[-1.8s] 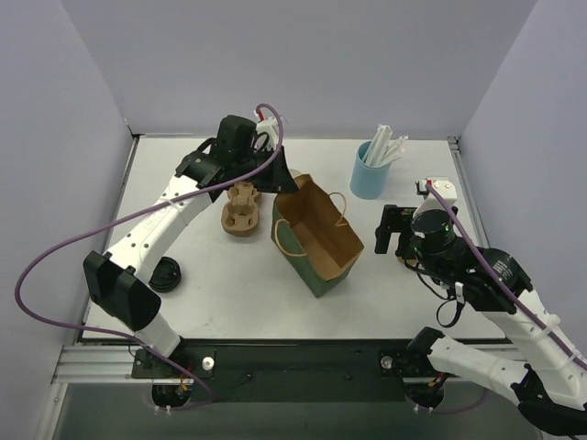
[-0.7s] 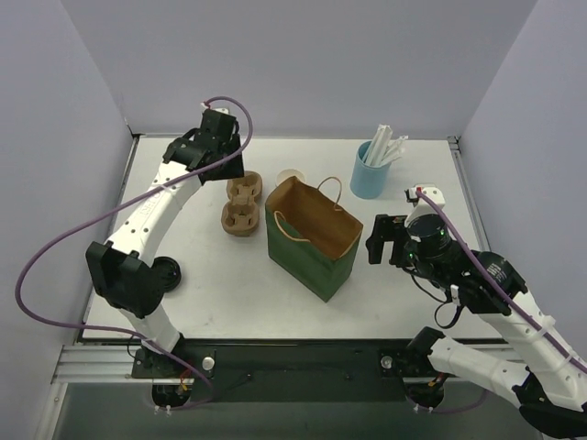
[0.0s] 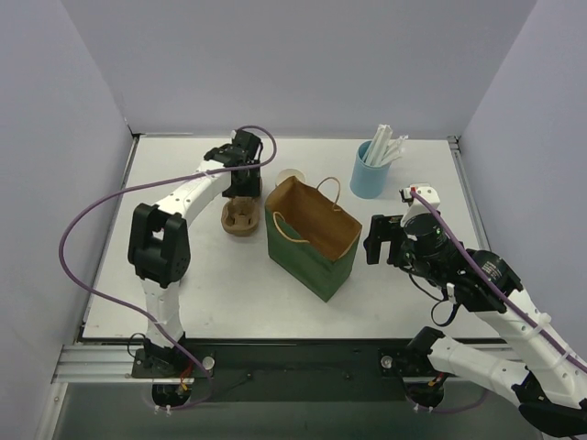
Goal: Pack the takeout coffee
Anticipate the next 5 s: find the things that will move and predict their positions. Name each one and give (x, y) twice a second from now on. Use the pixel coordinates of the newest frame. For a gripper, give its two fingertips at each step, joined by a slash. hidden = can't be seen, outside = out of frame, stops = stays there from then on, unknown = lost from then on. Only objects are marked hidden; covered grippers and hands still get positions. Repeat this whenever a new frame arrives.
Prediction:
green paper bag: (313, 238) (313, 238) (313, 238) (313, 238) (313, 238) (313, 238) (313, 238) (313, 238) (313, 230) (314, 220) (311, 223)
brown pulp cup carrier: (242, 203) (242, 203) (242, 203) (242, 201) (240, 187) (239, 158) (241, 159) (243, 162) (242, 160) (251, 150) (278, 160)
robot's left gripper: (233, 197)/(252, 197) (233, 201)/(250, 202) (236, 199)/(247, 199) (236, 196)/(247, 197) (233, 188)/(245, 189) (231, 142)/(245, 144) (235, 151)/(250, 152) (234, 161)/(248, 162) (232, 159)/(246, 159) (243, 150)/(257, 149) (268, 159)/(282, 158)
robot's right gripper: (367, 243)/(399, 240) (366, 244)/(399, 240) (365, 244)/(398, 240) (365, 245)/(397, 240) (365, 246)/(397, 241) (366, 245)/(398, 240) (354, 220)/(384, 206) (340, 224)/(361, 210) (349, 215)/(349, 215) (345, 220)/(345, 220) (338, 219)/(341, 221)

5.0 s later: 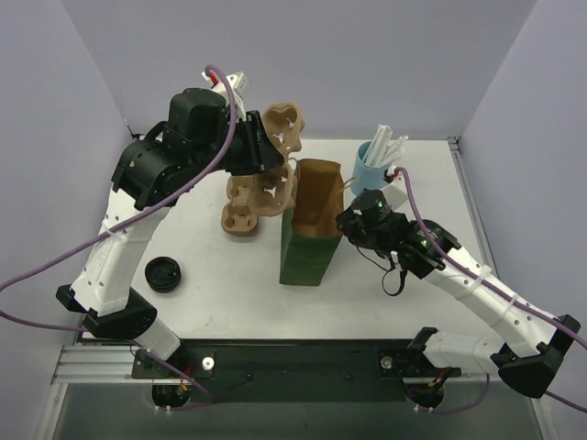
brown pulp cup carrier: (277, 159) (297, 162) (306, 164) (299, 167) (295, 172) (295, 179) (304, 182) (307, 176) (315, 182) (316, 190) (319, 192)
robot's left gripper: (267, 159)/(281, 158) (286, 164)/(301, 163) (295, 162)/(311, 160) (288, 170)/(304, 169) (284, 170)/(300, 169) (284, 180)/(300, 178) (294, 182)/(309, 181) (295, 172)/(311, 170) (307, 180)/(322, 181) (308, 185)/(323, 188) (311, 188)/(325, 192)
robot's right gripper: (339, 219)/(341, 220) (337, 217)/(348, 223) (351, 212)/(370, 217) (333, 184)/(344, 190) (328, 182)/(339, 190) (330, 186)/(334, 188) (337, 192)/(337, 192) (335, 195)/(335, 195) (335, 199)/(335, 200) (339, 207)/(339, 208) (338, 215)/(338, 215)

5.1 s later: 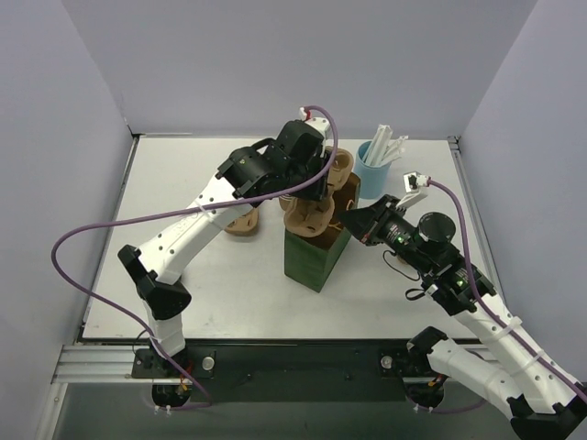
green paper bag: (320, 229) (326, 232) (326, 232) (328, 233) (330, 233) (333, 233) (336, 234) (338, 235) (338, 235) (337, 234) (329, 232)
brown pulp cup carrier: (319, 192) (321, 194) (320, 195) (326, 195) (333, 197) (337, 196) (340, 194) (340, 197) (339, 200) (339, 204) (332, 209)
robot's left gripper: (312, 188)/(326, 192) (314, 189)/(328, 193) (314, 190)/(328, 194) (319, 190)/(333, 194) (327, 193)/(340, 198) (332, 192)/(344, 197) (334, 189)/(348, 193) (334, 191)/(347, 194) (331, 194)/(344, 198) (333, 199)/(346, 204) (325, 208)/(337, 213)
robot's right gripper: (338, 214)/(338, 214) (342, 215)/(343, 215) (350, 215)/(350, 215) (352, 214)/(352, 214) (354, 214)/(354, 214) (354, 213)/(355, 213) (357, 213)/(357, 213) (358, 213)/(358, 213) (360, 214)/(360, 214) stops

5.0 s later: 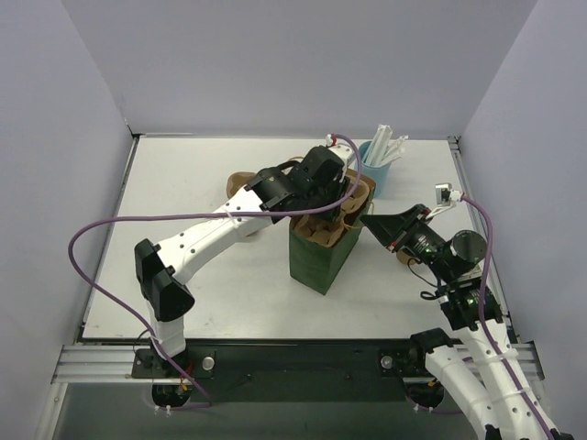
brown pulp cup carrier: (332, 209) (329, 209) (328, 213) hidden hidden (325, 224) (331, 236) (333, 240) stops
robot's left gripper: (325, 207)/(338, 213) (321, 207)/(334, 212) (319, 214)/(332, 220) (318, 224)/(331, 229) (316, 229)/(329, 233) (313, 195)/(342, 204) (309, 174)/(340, 182) (269, 167)/(302, 173) (258, 181)/(290, 186) (255, 157)/(281, 156) (287, 148)/(309, 152)
robot's right gripper: (362, 216)/(363, 216) (361, 217)/(362, 217) (360, 217)/(360, 217) (358, 219)/(359, 219) (357, 218)/(357, 218) (355, 218)/(356, 218) (356, 212)/(358, 213) (363, 206)/(373, 209) (373, 208)/(392, 215) (376, 205)/(395, 211) (400, 227)/(417, 235)

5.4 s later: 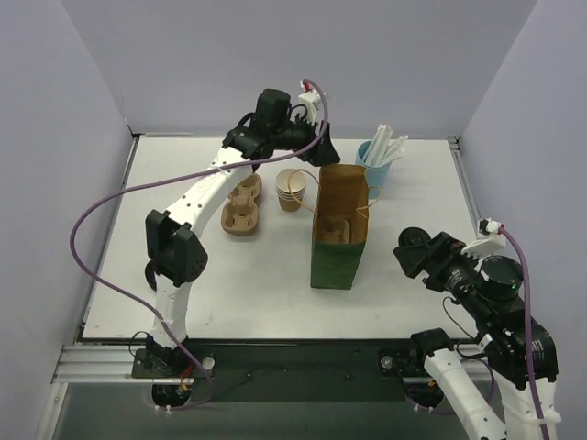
green paper bag: (339, 227) (335, 229) (323, 243) (317, 253) (314, 252) (316, 250) (314, 271) (311, 289) (310, 287) (307, 279) (305, 275)
brown pulp cup carrier: (334, 242) (331, 245) hidden hidden hidden (319, 262) (312, 274) (304, 285) (301, 285) (300, 281) (300, 277)
robot's left gripper: (327, 150)/(341, 159) (338, 169)/(339, 170) (287, 194)/(288, 194) (260, 204)/(280, 208) (278, 212)/(281, 212) (253, 194)/(278, 200) (208, 210)/(237, 211) (204, 228)/(233, 228) (218, 266)/(239, 262) (242, 280)/(262, 279) (248, 266)/(262, 267)
robot's right gripper: (396, 250)/(416, 257) (402, 254)/(422, 261) (392, 242)/(411, 252) (370, 237)/(391, 247) (363, 239)/(367, 241) (361, 218)/(361, 218) (359, 248)/(359, 248) (351, 262)/(351, 262) (349, 250)/(349, 250) stops

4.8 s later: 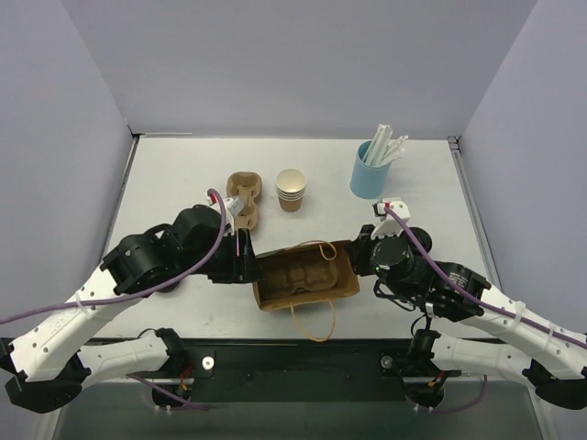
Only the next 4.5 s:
green paper bag: (305, 275) (305, 268) (305, 261) (303, 263) (301, 269) (299, 276) (298, 281) stops
brown pulp cup carrier: (300, 279) (301, 271) (303, 261) (305, 260) (305, 263) (307, 268) (305, 272) stops
robot's left gripper: (247, 275)/(265, 275) (254, 262)/(254, 262) (262, 241)/(262, 241) (258, 243)/(258, 243) (256, 251)/(256, 251) (256, 255)/(256, 255) stops
robot's right gripper: (347, 247)/(347, 247) (348, 246)/(348, 246) (339, 232)/(356, 229) (389, 199)/(415, 206) (398, 227)/(427, 240) (399, 233)/(426, 245) (401, 235)/(430, 245) stops

